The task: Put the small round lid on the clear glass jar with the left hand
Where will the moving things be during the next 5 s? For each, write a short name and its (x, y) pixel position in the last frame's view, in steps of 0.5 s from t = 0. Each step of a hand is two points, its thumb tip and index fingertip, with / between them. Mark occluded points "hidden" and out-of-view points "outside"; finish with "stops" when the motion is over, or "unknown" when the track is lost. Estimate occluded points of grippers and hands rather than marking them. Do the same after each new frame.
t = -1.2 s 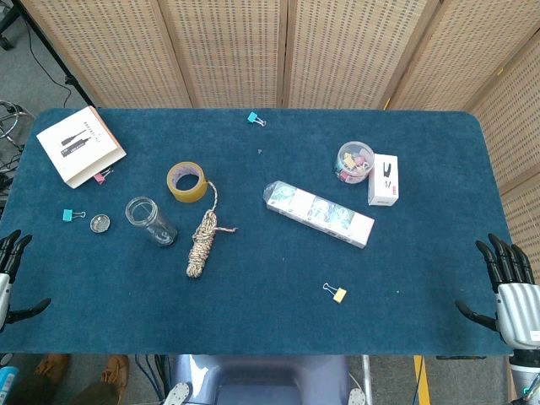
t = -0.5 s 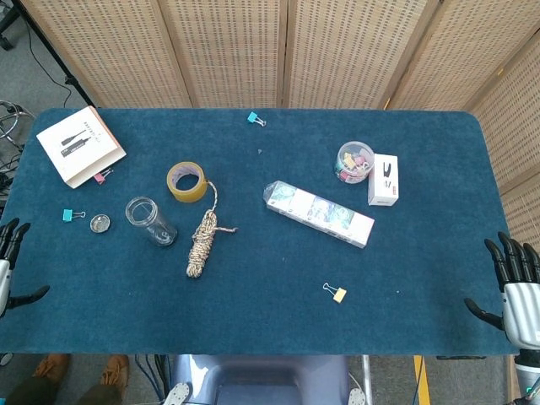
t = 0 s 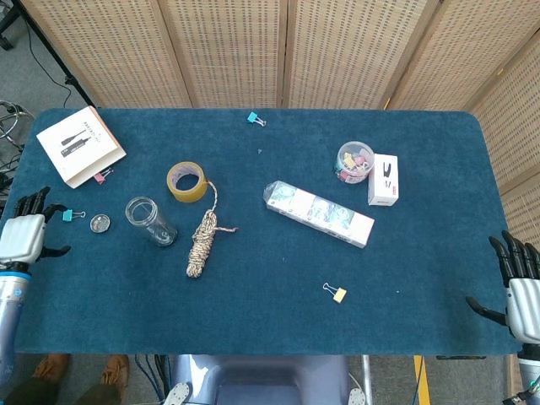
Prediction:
small round metal lid: (100, 224) (100, 224) (100, 224) (100, 224) (100, 224) (100, 213) (103, 202) (121, 200) (129, 203) (135, 206) (140, 209)
left robot hand: (70, 248)/(66, 208) (87, 235)/(86, 210) (97, 227)/(98, 213) (97, 225)/(100, 216) (96, 225)/(99, 218) (95, 213)/(99, 208) (98, 201)/(103, 197) (115, 198)/(120, 194) (124, 201)/(129, 197) (129, 204)/(135, 200) (132, 205)/(138, 197)
right robot hand: (467, 298)/(490, 238) (466, 298)/(489, 237) (466, 299)/(489, 238) (466, 299)/(488, 239) (465, 299)/(487, 239) (465, 300)/(488, 239) (466, 300)/(490, 239) (469, 299)/(495, 238) (471, 298)/(499, 237) (474, 297)/(504, 236) (474, 297)/(504, 236)

